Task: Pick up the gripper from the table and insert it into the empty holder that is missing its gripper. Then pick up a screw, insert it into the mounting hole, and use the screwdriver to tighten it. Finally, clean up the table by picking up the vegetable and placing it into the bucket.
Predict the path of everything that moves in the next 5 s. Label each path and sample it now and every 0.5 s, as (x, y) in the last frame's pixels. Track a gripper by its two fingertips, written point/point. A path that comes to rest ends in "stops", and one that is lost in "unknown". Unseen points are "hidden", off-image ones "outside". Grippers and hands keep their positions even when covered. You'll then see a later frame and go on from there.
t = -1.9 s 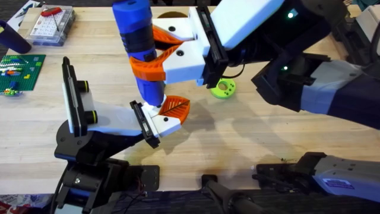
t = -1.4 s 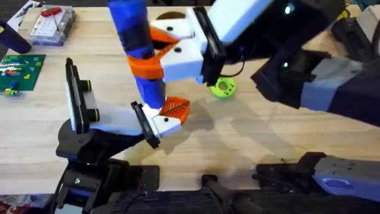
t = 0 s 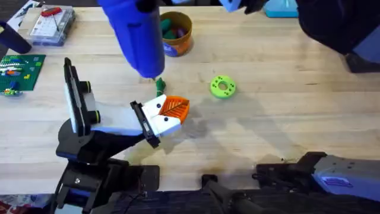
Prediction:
blue electric screwdriver: (132, 20) (126, 25) (119, 35) (125, 47) (134, 58) stops
right gripper: outside (94, 7)/(104, 0) (102, 41)/(106, 7) (120, 67)/(119, 33) (129, 78)/(127, 48) (129, 74)/(127, 47) (127, 70)/(126, 45) stops

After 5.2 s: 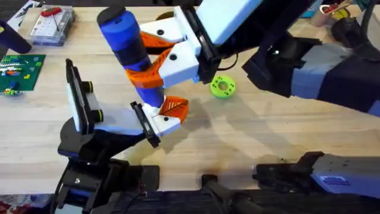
blue electric screwdriver: (134, 56) (134, 56) (134, 56) (166, 43) (198, 30) (231, 21) (263, 33) (283, 54) (271, 70) stops
left gripper: (188, 100)/(189, 101) (188, 100)/(189, 101) (188, 100)/(189, 101) (188, 100)/(189, 101) (188, 99)/(189, 101) (188, 99)/(189, 100) (188, 99)/(189, 100) (188, 99)/(189, 100) (186, 97)/(189, 101) (179, 90)/(193, 107) (163, 74)/(189, 96)
right gripper: (126, 71)/(125, 47) (126, 71)/(125, 47) (126, 71)/(125, 47) (153, 48)/(158, 30) (179, 25)/(192, 13) (208, 13)/(225, 3) (243, 40)/(256, 19) (266, 59)/(273, 47) (258, 77)/(263, 64) (259, 75)/(265, 56) (270, 48)/(277, 31)

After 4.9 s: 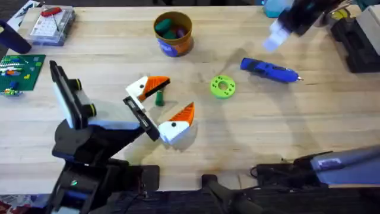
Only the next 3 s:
left gripper: (170, 79)/(194, 102) (135, 56)/(172, 70) (161, 74)/(167, 76) (167, 85)/(170, 89) (168, 86)/(171, 90) (167, 86)/(170, 91) (166, 87)/(168, 93)
right gripper: (267, 50)/(274, 32) (283, 40)/(291, 27) (270, 66)/(273, 58) (276, 80)/(275, 73) stops

